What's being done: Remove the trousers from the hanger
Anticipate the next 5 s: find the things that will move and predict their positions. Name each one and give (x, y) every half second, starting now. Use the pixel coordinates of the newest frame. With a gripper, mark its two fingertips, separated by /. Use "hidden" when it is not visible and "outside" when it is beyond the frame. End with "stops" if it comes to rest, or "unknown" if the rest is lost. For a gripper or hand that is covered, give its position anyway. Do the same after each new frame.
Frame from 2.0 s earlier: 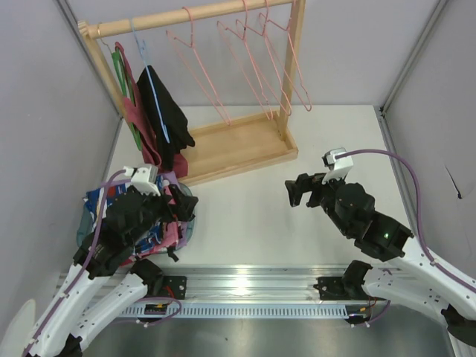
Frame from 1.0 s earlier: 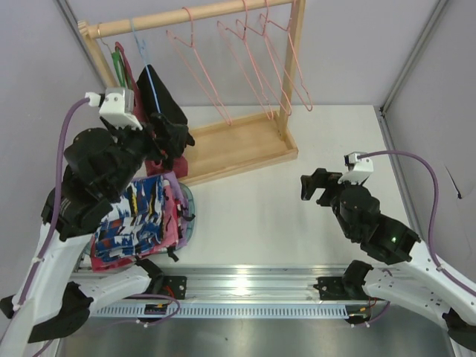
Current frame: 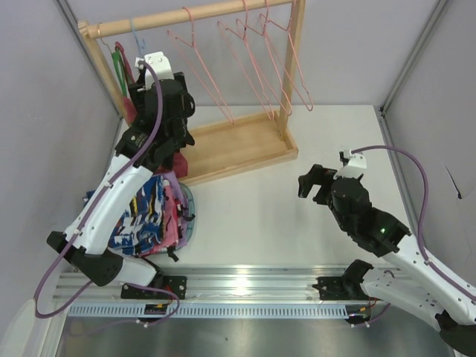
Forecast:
black trousers: (165, 118) (165, 118) (165, 118) (170, 115) (175, 119) (166, 118) (169, 115) (167, 113) (163, 114) (166, 116) (176, 122)
robot's left gripper: (147, 101)/(175, 93) (149, 102)/(169, 96) (152, 105)/(166, 101) (149, 107)/(161, 103) (149, 106)/(168, 102) (151, 101)/(166, 98) (152, 105)/(161, 102) (156, 105)/(156, 105) (155, 104)/(155, 104) (153, 99)/(153, 99) (161, 105)/(161, 105)

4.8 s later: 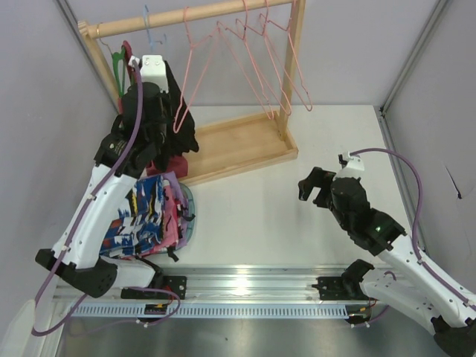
black trousers: (172, 116) (186, 135) (189, 156) (197, 166) (204, 167) (211, 168) (211, 168) (212, 167) (213, 165) (216, 164) (223, 160)
light blue wire hanger: (155, 76) (164, 94) (174, 120) (187, 135) (194, 139) (199, 137) (201, 138) (201, 139) (200, 141) (202, 143) (211, 140)
pink wire hanger: (194, 71) (195, 71) (201, 69) (203, 68) (205, 67) (208, 64) (204, 66) (202, 67) (193, 66) (185, 66) (193, 64)
robot's left gripper: (157, 100)/(157, 100) (159, 121)/(159, 121) (168, 148)/(168, 148) (185, 159)/(185, 159) (190, 162)/(190, 162) (196, 159)/(196, 159) (200, 160)/(200, 160) (198, 161)/(198, 161) (198, 159)/(199, 159) (178, 152)/(207, 158) (160, 170)/(184, 181)
robot's right gripper: (301, 182)/(326, 187) (291, 185)/(315, 186) (258, 197)/(279, 180) (218, 172)/(243, 154) (205, 135)/(229, 129) (183, 129)/(201, 130) (182, 126)/(187, 127) (177, 125)/(178, 126) (176, 123)/(176, 124) (182, 133)/(182, 133) (189, 133)/(189, 133)

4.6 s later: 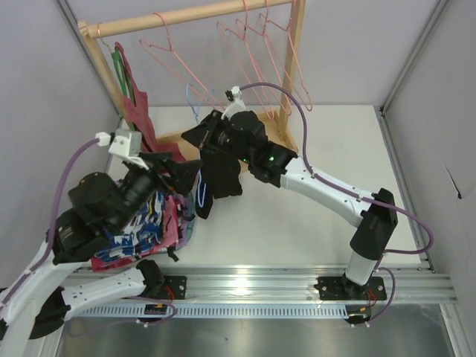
black trousers: (218, 164) (226, 158) (231, 154) (229, 156) (231, 156) (235, 158) (228, 161) (216, 164) (210, 174) (201, 177) (196, 175)
light blue wire hanger: (203, 144) (214, 139) (222, 135) (222, 134) (223, 134) (225, 136) (225, 141) (225, 146) (225, 152) (220, 157) (217, 172)
pink wire hanger: (183, 66) (197, 63) (207, 61) (205, 60) (203, 60) (202, 60) (196, 62) (190, 65) (186, 67) (181, 71) (177, 72)
robot's left gripper: (172, 153)/(201, 161) (171, 177)/(194, 189) (201, 179)/(223, 191) (211, 179)/(230, 188) (204, 173)/(213, 176) (207, 175)/(225, 180) (217, 175)/(218, 175) (208, 163)/(209, 163) (193, 152)/(194, 152) (184, 148)/(185, 148) (173, 146)/(174, 146)
robot's right gripper: (184, 133)/(184, 134) (193, 132)/(193, 132) (203, 122)/(204, 122) (204, 122)/(204, 122) (206, 123)/(206, 123) (207, 125)/(207, 125) (208, 126)/(208, 127) (211, 131)/(211, 131) (216, 142)/(216, 142) (218, 158)/(218, 158) (215, 174)/(215, 174)

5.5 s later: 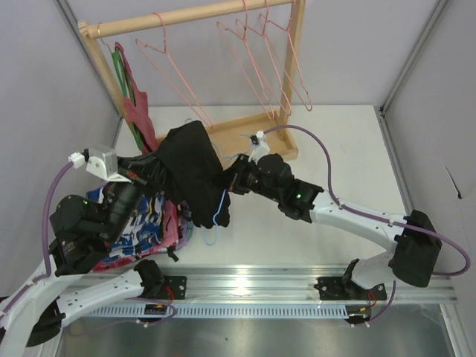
black trousers: (190, 173) (184, 174) (174, 173) (138, 177) (108, 182) (92, 185) (92, 190) (83, 200) (126, 202) (139, 206) (139, 207)
light blue wire hanger: (214, 178) (209, 184) (210, 193) (226, 204) (235, 208) (237, 207) (239, 206) (240, 206) (246, 205) stops
dark red tank top: (148, 125) (148, 125) (148, 125) (145, 124) (142, 123) (138, 123) (139, 123) (142, 123) (148, 126) stops
robot's left gripper: (169, 148)/(170, 148) (164, 146)/(165, 146) (148, 144)/(149, 145) (96, 130)/(97, 130) (61, 143)/(62, 143) (44, 145)/(45, 145) (27, 164)/(29, 164) (32, 163)/(34, 163) (110, 164)/(111, 164) (141, 178)/(142, 178) (134, 180)/(135, 181)
robot's right gripper: (213, 179)/(213, 179) (204, 185)/(204, 185) (205, 189)/(205, 189) (225, 208)/(225, 208) (236, 208)/(236, 208) (239, 208)/(239, 208) (242, 207)/(242, 207) (242, 207)/(242, 207) (248, 206)/(249, 206) stops

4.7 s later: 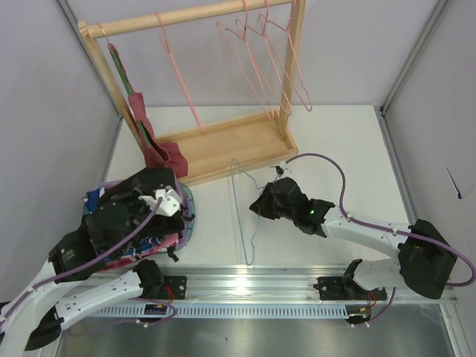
light blue wire hanger: (248, 205) (249, 205) (249, 199) (249, 192) (242, 163) (238, 144) (243, 153) (247, 143) (247, 137) (242, 139) (238, 138)
robot's left gripper: (139, 179)/(140, 180) (138, 181)/(138, 182) (122, 170)/(142, 194) (108, 164)/(143, 186) (157, 166)/(186, 178) (197, 162)/(221, 169) (216, 136)/(228, 127) (237, 132)/(241, 119) (231, 132)/(234, 119) (246, 121)/(249, 110) (244, 107)/(244, 107)
robot's right gripper: (252, 206)/(252, 206) (252, 206)/(252, 206) (255, 207)/(255, 207) (251, 199)/(252, 199) (242, 166)/(243, 166) (236, 135)/(237, 135) (243, 155)/(244, 155) (242, 146)/(242, 146) (251, 137)/(252, 136) (242, 144)/(243, 144) (239, 144)/(241, 143)

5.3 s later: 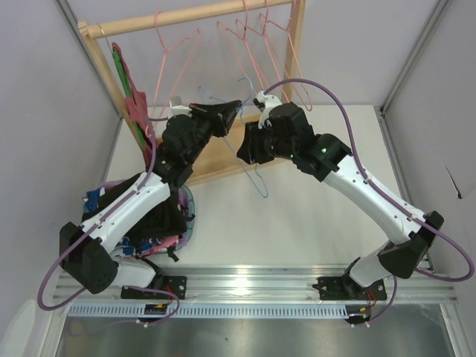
light blue wire hanger: (237, 135) (239, 130) (244, 128) (242, 124) (241, 121) (242, 110) (237, 85) (239, 63) (240, 51) (230, 61) (230, 60)
robot's left gripper: (240, 102)/(240, 102) (240, 97)/(240, 97) (242, 107)/(242, 91) (232, 115)/(237, 102) (258, 116)/(262, 113) (260, 104)/(260, 104) (251, 74)/(251, 74) (251, 50)/(251, 50) (247, 38)/(247, 38) (241, 50)/(241, 50) (226, 64)/(235, 46)
robot's right gripper: (238, 154)/(246, 151) (247, 161)/(254, 159) (255, 158)/(255, 158) (254, 152)/(254, 152) (253, 152)/(253, 152) (250, 152)/(257, 150) (258, 148)/(270, 146) (264, 147)/(276, 145) (266, 147)/(278, 145) (266, 146)/(279, 144) (262, 147)/(280, 144)

